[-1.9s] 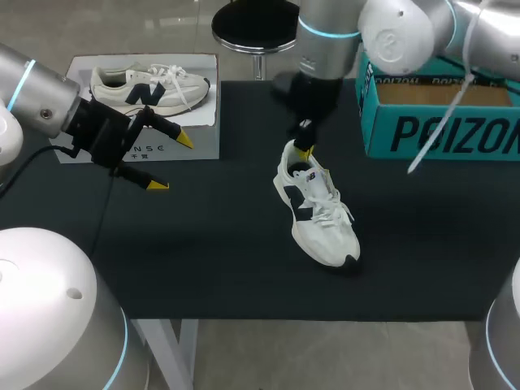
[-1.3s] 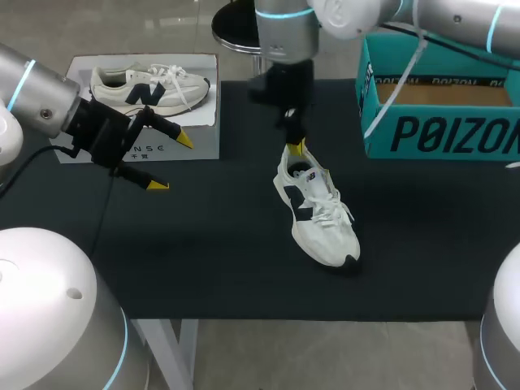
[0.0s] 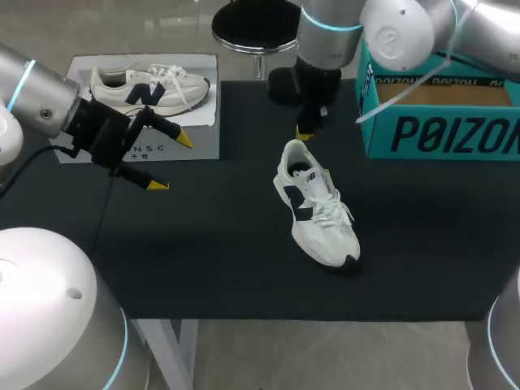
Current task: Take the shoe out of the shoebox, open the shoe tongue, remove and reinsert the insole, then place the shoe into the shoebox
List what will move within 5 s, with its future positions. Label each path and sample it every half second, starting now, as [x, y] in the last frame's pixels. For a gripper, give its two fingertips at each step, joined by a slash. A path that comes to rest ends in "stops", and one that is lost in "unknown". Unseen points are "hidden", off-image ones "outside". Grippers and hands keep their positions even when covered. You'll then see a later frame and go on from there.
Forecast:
white sneaker with black logo: [318, 206] [318, 206] [318, 206] [318, 206] [318, 206] [320, 202] [333, 168] [350, 139] [361, 127] [361, 128] [376, 114]
robot's right gripper: [302, 139]/[302, 138] [296, 137]/[294, 131] [305, 150]/[297, 131] [302, 159]/[294, 140] [296, 171]/[287, 153] [295, 161]/[292, 155] [304, 134]/[303, 130] [360, 92]/[362, 88] [375, 78]/[376, 73] [376, 78]/[377, 73] [436, 60]/[440, 56]

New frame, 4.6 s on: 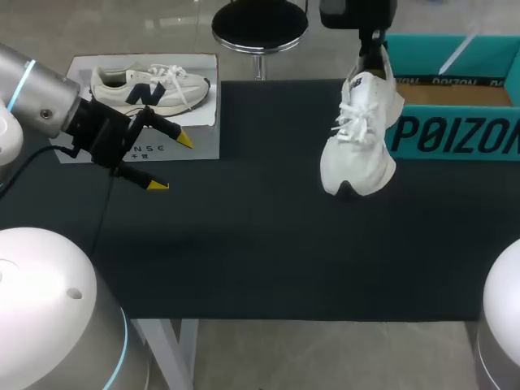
white sneaker with black logo: [362, 128] [380, 110] [398, 92] [417, 73] [426, 66] [438, 70] [445, 73] [451, 70] [456, 69] [455, 81] [449, 100]
robot's right gripper: [377, 77]/[379, 72] [450, 59]/[454, 55] [459, 59]/[463, 56] [473, 62]/[479, 61] [488, 55]/[494, 54] [503, 63]/[509, 62] [507, 65]/[513, 64] [516, 62]/outside [518, 66]/outside [514, 79]/outside [505, 102]/[511, 101]

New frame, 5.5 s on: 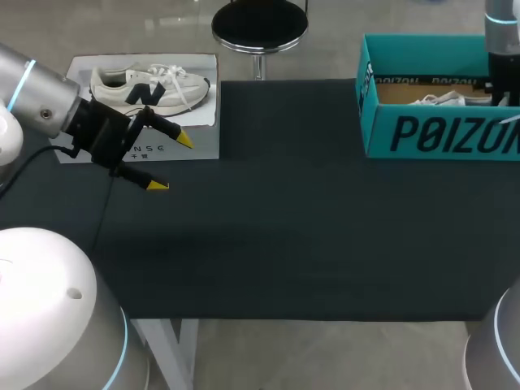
robot's left gripper: [191, 149]/[168, 185] [191, 149]/[168, 185] [191, 149]/[168, 185] [191, 149]/[168, 185] [191, 149]/[168, 185] [191, 149]/[168, 185] [179, 154]/[153, 185] [97, 136]/[67, 150] [73, 122]/[43, 119] [72, 111]/[41, 105] [69, 84]/[30, 80]
robot's right gripper: [501, 120]/[507, 119] [499, 128]/[505, 128] [493, 114]/outside [473, 74]/[512, 73] [441, 74]/[479, 72] [430, 87]/[468, 86] stops

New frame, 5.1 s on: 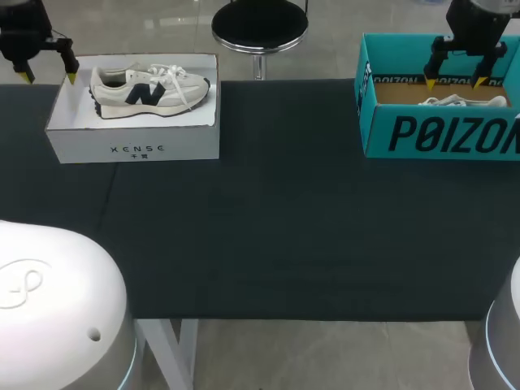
white sneaker with black logo: [148, 91] [148, 91] [148, 91] [148, 91] [148, 91] [148, 91] [150, 91] [152, 89] [146, 74] [177, 87] [210, 113]
robot's left gripper: [71, 82]/[33, 81] [86, 79]/[50, 80] [97, 61]/[62, 62] [102, 70]/[68, 74] [109, 80]/[77, 85] [111, 80]/[80, 82] [102, 84]/[95, 85] [100, 82]/[96, 82] [93, 60]/[89, 60] [108, 37]/[104, 36] [145, 99]/[140, 98]

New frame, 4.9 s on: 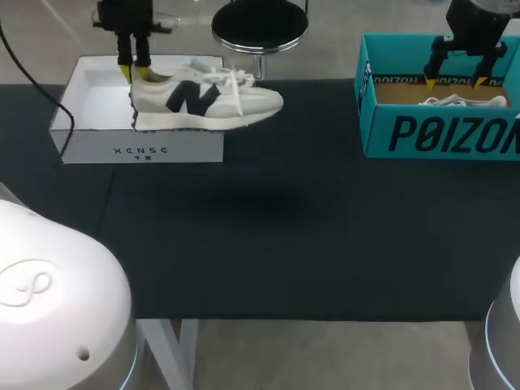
white sneaker with black logo: [201, 98] [245, 170] [271, 197] [289, 219] [304, 216] [309, 210] [310, 214] stops
robot's left gripper: [137, 83]/[132, 83] [173, 151]/[167, 150] [199, 182]/[193, 182] [221, 193]/[216, 192] [240, 192]/[236, 193] [245, 197]/[241, 197] [250, 199]/[243, 200] [274, 189]/[237, 195] [243, 171]/[202, 186] [190, 195]/[154, 222] [171, 198]/[146, 234]

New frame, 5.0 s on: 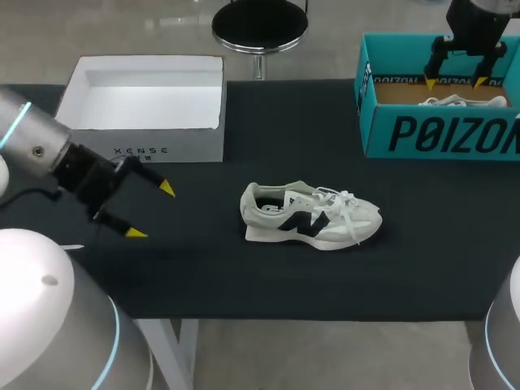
robot's left gripper: [171, 198]/[146, 234] [176, 194]/[162, 235] [195, 196]/[187, 230] [217, 199]/[210, 231] [240, 199]/[233, 231] [255, 205]/[247, 237] [259, 207]/[254, 238] stops
robot's right gripper: [430, 88]/[468, 86] [430, 88]/[468, 86] [430, 88]/[468, 86] [430, 88]/[468, 86] [430, 88]/[468, 86] [430, 88]/[468, 86] [430, 88]/[469, 86] [430, 88]/[468, 86] [430, 88]/[468, 86] [394, 103]/[435, 107] [308, 137]/[349, 141]

